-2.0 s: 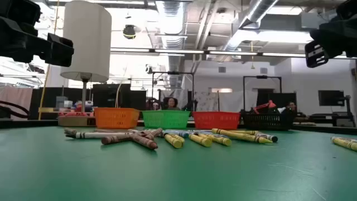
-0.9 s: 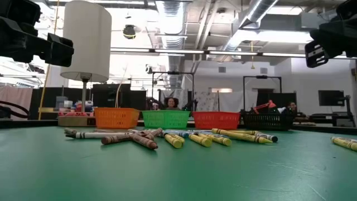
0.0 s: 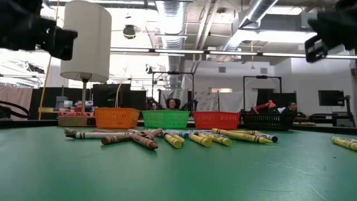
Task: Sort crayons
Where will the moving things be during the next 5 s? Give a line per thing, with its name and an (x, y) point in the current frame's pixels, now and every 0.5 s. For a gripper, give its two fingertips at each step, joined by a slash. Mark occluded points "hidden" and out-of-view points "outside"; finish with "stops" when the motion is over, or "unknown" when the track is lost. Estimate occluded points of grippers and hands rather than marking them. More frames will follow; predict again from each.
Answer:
robot's left gripper: (74, 44)/(55, 33) (74, 1)/outside (84, 14)/outside (90, 36)/(89, 22) (96, 40)/(99, 30) (93, 56)/(94, 47) (93, 66)/(94, 57) (92, 68)/(93, 61) (91, 74)/(92, 66) (93, 61)/(94, 51) (102, 47)/(103, 36)
robot's right gripper: (316, 14)/(307, 20) outside (287, 12)/(286, 17) (268, 9)/(269, 12) outside outside (280, 4)/(279, 7) (276, 18)/(275, 22) (274, 15)/(274, 18) (260, 18)/(261, 20) (263, 44)/(264, 46)

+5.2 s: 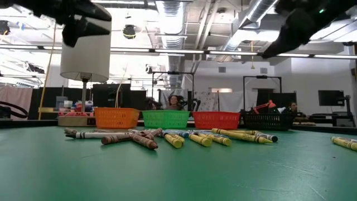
yellow crayon: (243, 133) (243, 133) (243, 133) (243, 133) (245, 126) (251, 96) hidden hidden hidden hidden hidden
robot's left gripper: (110, 40)/(112, 29) (120, 48)/(122, 39) (121, 55)/(123, 47) (120, 57)/(122, 50) stops
robot's right gripper: (258, 62)/(258, 62) (241, 93)/(240, 93) (241, 126)/(238, 124) (248, 143)/(244, 141) (245, 137)/(245, 137) (240, 84)/(240, 84) (271, 92)/(271, 92) (272, 112)/(274, 111) (245, 92)/(247, 93) (272, 81)/(266, 86) (318, 95)/(303, 98)

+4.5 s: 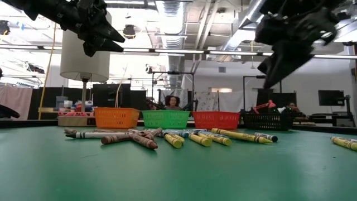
yellow crayon: (346, 144) (346, 144) (346, 144) (352, 143) (356, 142) hidden hidden hidden (353, 124) (308, 109) (270, 96)
robot's left gripper: (121, 59)/(123, 51) (122, 58)/(123, 50) (122, 58)/(124, 50) (122, 55)/(123, 46) (122, 58)/(122, 48) (124, 70)/(125, 58) (126, 64)/(126, 51) stops
robot's right gripper: (272, 81)/(266, 86) (318, 95)/(303, 98) (342, 104)/(309, 104) outside/(319, 142) (300, 89)/(289, 93) outside outside outside outside (288, 101)/(288, 101) (255, 93)/(255, 93)

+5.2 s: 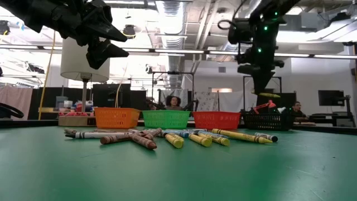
yellow crayon: (266, 94) (269, 104) hidden hidden hidden hidden hidden hidden hidden hidden hidden
robot's right gripper: (258, 94)/(258, 94) (259, 100)/(259, 100) (261, 109)/(262, 109) (252, 107)/(257, 107) (213, 86)/(213, 87) (196, 102)/(194, 101) (190, 95)/(187, 94) (184, 95)/(180, 94) (188, 125)/(185, 122) (193, 127)/(189, 125) (197, 139)/(194, 137)

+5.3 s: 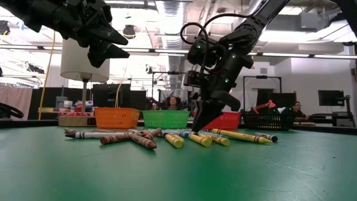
gray-wrapped crayon: (191, 131) (193, 119) (201, 99) (209, 97) (217, 108) hidden hidden hidden hidden hidden hidden
robot's right gripper: (198, 140)/(197, 139) (196, 123)/(196, 123) (194, 90)/(194, 90) (214, 95)/(214, 95) (219, 107)/(219, 107) (218, 114)/(220, 114) (215, 103)/(220, 103) (275, 81)/(280, 81) (337, 88)/(343, 85) outside outside

